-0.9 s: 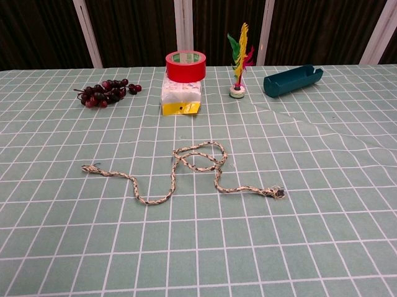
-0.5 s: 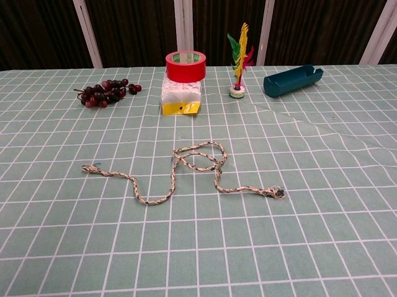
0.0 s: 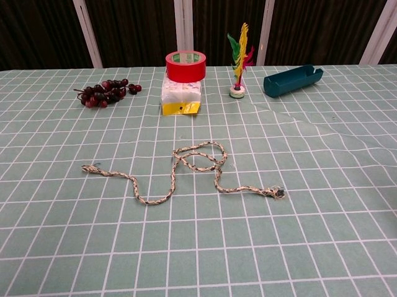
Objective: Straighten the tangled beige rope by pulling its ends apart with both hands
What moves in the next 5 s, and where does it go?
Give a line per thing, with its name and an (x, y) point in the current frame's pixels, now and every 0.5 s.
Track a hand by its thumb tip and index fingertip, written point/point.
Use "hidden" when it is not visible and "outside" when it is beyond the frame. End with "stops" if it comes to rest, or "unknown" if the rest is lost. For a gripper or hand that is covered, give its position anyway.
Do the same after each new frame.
beige braided rope: (185, 171) (185, 171) (185, 171) (185, 171) (185, 171) (186, 171) (190, 171) (196, 169) (199, 169) (201, 169) (203, 169)
left robot hand: outside outside outside outside outside outside (18, 142)/(38, 121) (95, 169)/(105, 154) (111, 174)/(119, 163) (115, 179)/(121, 169) (115, 174)/(115, 170)
right robot hand: outside (326, 185)/(309, 153) (279, 204)/(272, 183) (263, 197)/(260, 187) (258, 195)/(260, 189) (261, 193)/(263, 187) (269, 187)/(270, 181) (285, 175)/(285, 170) (289, 172)/(290, 167) (292, 171)/(293, 166) (297, 171)/(298, 166)

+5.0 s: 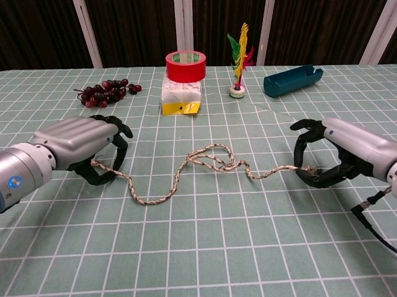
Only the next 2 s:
beige braided rope: (203, 169) (206, 157) (198, 147) (198, 159) (202, 174)
left robot hand: (115, 174)/(115, 170) (40, 144)/(40, 139) outside (0, 170)/(0, 163) (0, 176)/(3, 157)
right robot hand: (297, 171)/(298, 166) (373, 128)/(375, 123) outside outside outside

